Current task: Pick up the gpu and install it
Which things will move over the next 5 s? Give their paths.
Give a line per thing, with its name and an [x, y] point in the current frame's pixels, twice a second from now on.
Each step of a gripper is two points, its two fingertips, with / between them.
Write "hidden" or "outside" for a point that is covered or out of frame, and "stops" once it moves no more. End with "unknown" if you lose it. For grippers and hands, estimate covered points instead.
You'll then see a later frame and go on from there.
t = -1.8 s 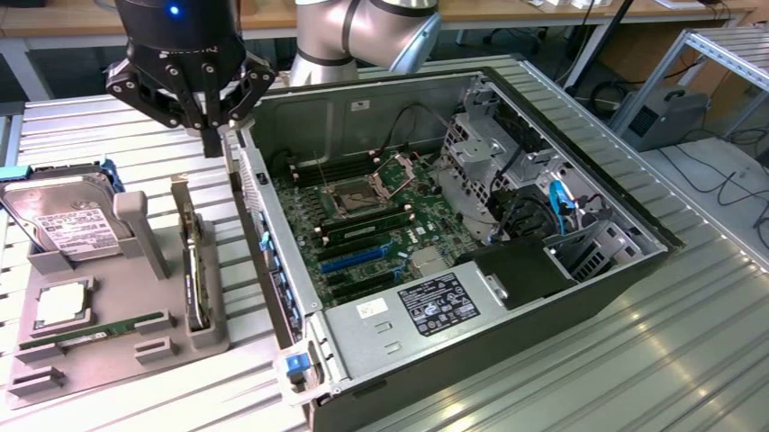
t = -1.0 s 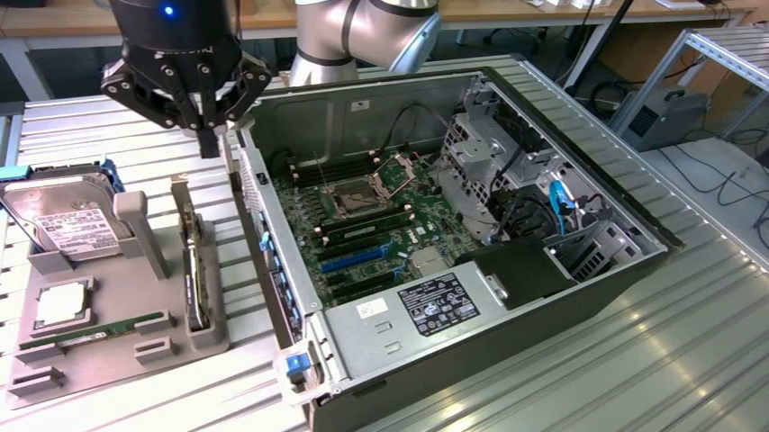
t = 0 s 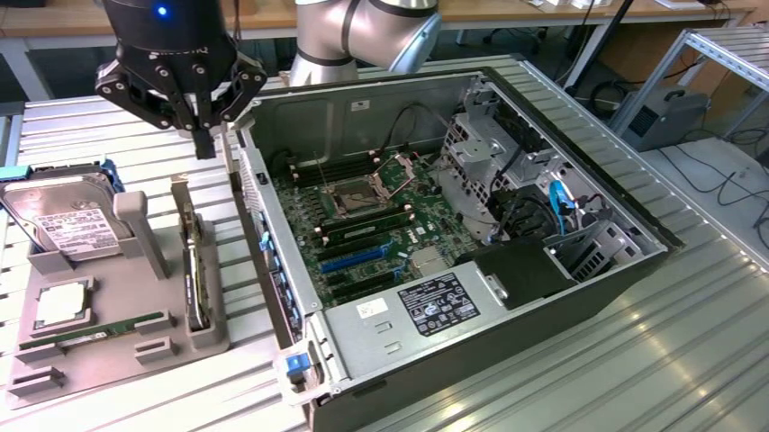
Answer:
gripper: [207, 152]/[206, 152] [205, 152]/[204, 152] [202, 153]/[202, 153] [200, 153]/[199, 153] [198, 154]/[197, 154] [196, 154]/[195, 154] [194, 155]/[193, 155] [192, 155]/[192, 155] stops

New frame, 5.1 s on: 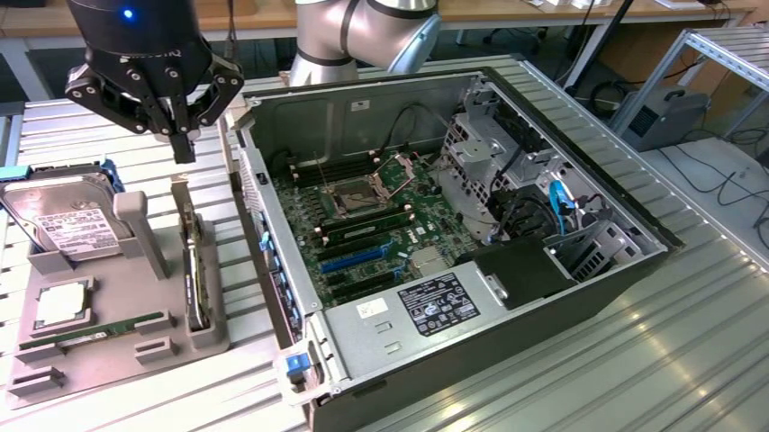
gripper: [187, 156]/[186, 156] [185, 157]/[185, 157] [184, 157]/[183, 157] [182, 157]/[181, 157] [179, 158]/[179, 158] [179, 161]/[178, 161] [180, 165]/[179, 165] [180, 168]/[180, 168] stops

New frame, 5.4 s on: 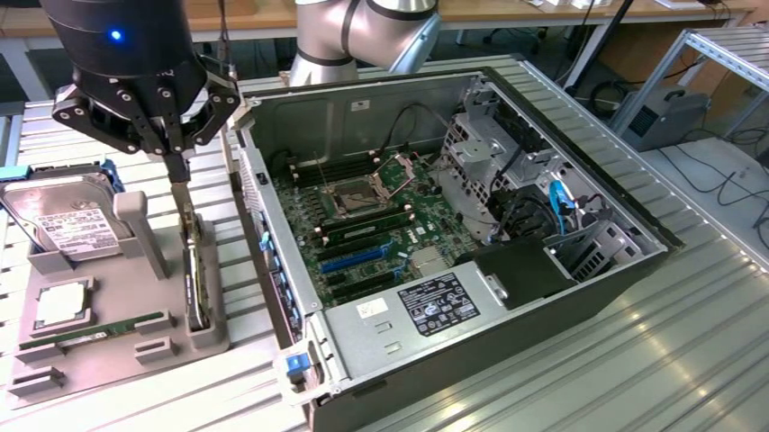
gripper: [181, 174]/[181, 175] [182, 176]/[181, 176] [182, 178]/[181, 178] [182, 179]/[182, 179] [183, 181]/[182, 181] [183, 185]/[183, 185] [184, 188]/[183, 188] [185, 191]/[184, 191] [186, 196]/[185, 196] [208, 192]/[161, 200] [212, 207]/[168, 215]

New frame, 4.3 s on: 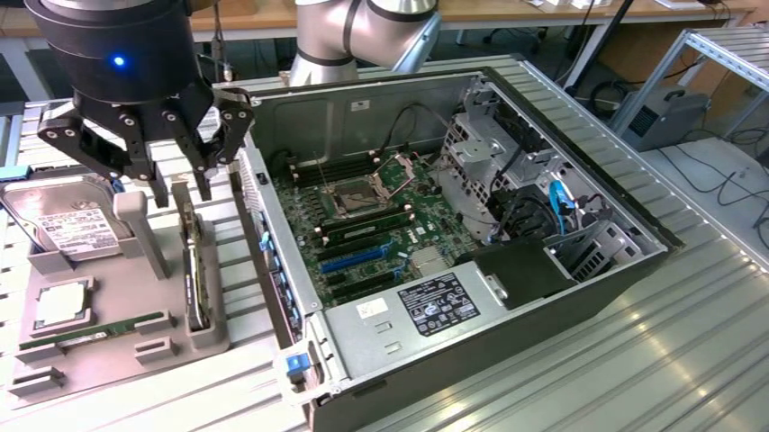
gripper: [197, 195]/[174, 198] [210, 201]/[165, 209] [213, 212]/[170, 219] [214, 214]/[171, 222] [214, 216]/[171, 223] [215, 217]/[172, 225] [215, 218]/[172, 226] [215, 220]/[173, 227] stops

